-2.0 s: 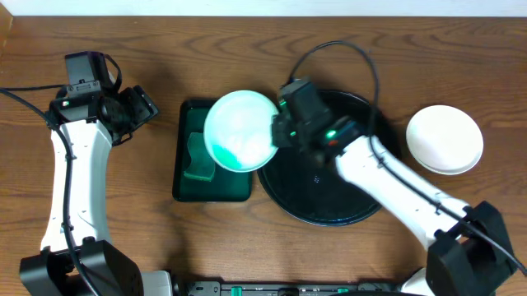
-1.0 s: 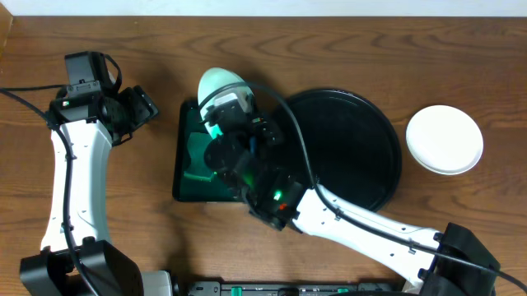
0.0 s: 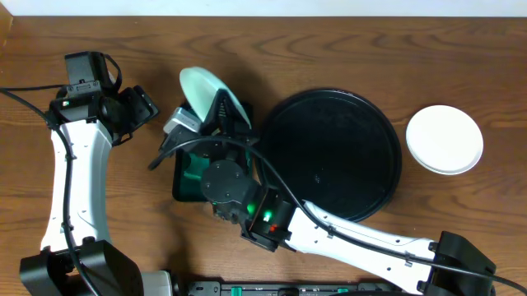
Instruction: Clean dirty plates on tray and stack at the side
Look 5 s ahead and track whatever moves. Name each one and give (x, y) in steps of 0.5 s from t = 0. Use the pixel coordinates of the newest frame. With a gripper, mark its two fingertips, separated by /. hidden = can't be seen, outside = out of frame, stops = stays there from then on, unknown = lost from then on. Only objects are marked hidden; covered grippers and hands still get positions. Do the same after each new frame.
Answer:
mint green plate: (214, 100) (203, 106) (200, 108) (205, 110) (217, 118) (231, 129) (256, 131) (287, 126) (300, 124) (300, 124) (310, 123)
robot's right gripper: (223, 94)/(223, 94) (210, 99)/(210, 99) (203, 101)/(203, 101) (209, 97)/(209, 97) (227, 91)/(227, 91) (254, 108)/(254, 108) (273, 106)/(273, 106) (337, 97)/(337, 97) (394, 111)/(403, 117) (340, 110)/(364, 109) (325, 116)/(344, 114)

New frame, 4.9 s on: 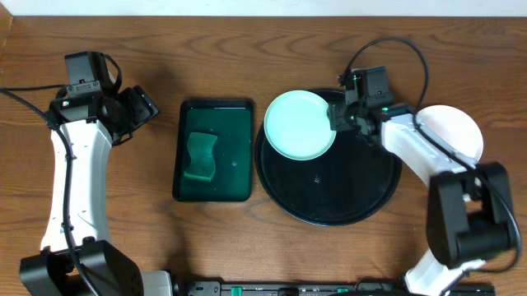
mint green plate: (300, 124) (351, 117) (401, 111) (442, 108) (443, 122) (443, 135) stops
robot's right gripper: (328, 113)/(348, 110) (331, 110)/(331, 110) (399, 98)/(399, 98) (501, 121)/(501, 121) (501, 148)/(501, 148) (462, 136)/(479, 146) (351, 137)/(366, 137) (275, 177)/(290, 166) (263, 196)/(274, 184) (266, 196)/(270, 191) (268, 194)/(269, 193)

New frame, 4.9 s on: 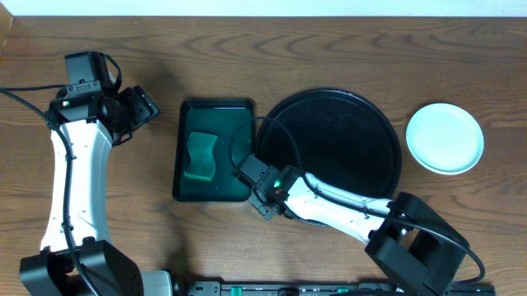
robot's right gripper: (268, 194)/(269, 193) (264, 192)/(264, 191) (260, 199)/(266, 191) (290, 151)/(307, 141) (350, 137)/(391, 134) (351, 139)/(393, 137) (351, 139)/(393, 137) (351, 138)/(393, 136) (364, 128)/(410, 126) (403, 134)/(459, 135) (427, 162)/(484, 163)

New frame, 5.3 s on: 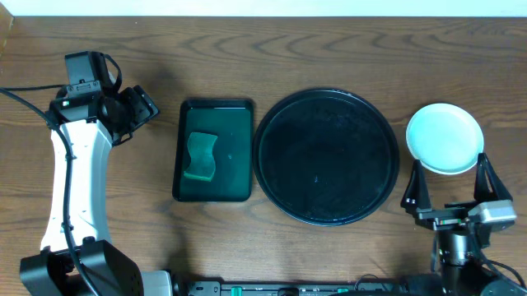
robot's left gripper: (121, 126)/(149, 107) (121, 126)/(149, 107) (121, 126)/(149, 107) (121, 126)/(149, 107) (121, 126)/(149, 107) (121, 126)/(149, 107) (121, 126)/(149, 107) (95, 116)/(127, 95) (56, 162)/(99, 142) (48, 201)/(96, 186) (65, 259)/(114, 253)
robot's right gripper: (419, 160)/(479, 155) (400, 160)/(455, 154) (391, 166)/(438, 165) stops

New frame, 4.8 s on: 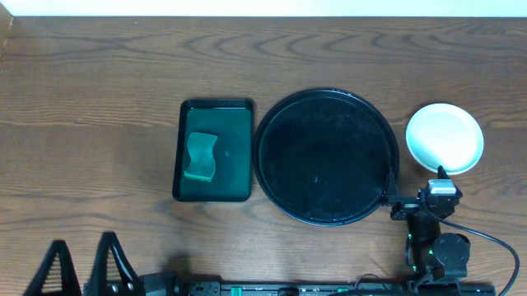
robot's left gripper: (58, 237)/(107, 228) (72, 281)/(120, 278) (92, 239)/(135, 235) (88, 170)/(132, 175) (114, 157)/(151, 162) (127, 155)/(161, 158) (145, 160)/(175, 157) (151, 171)/(181, 165) stops

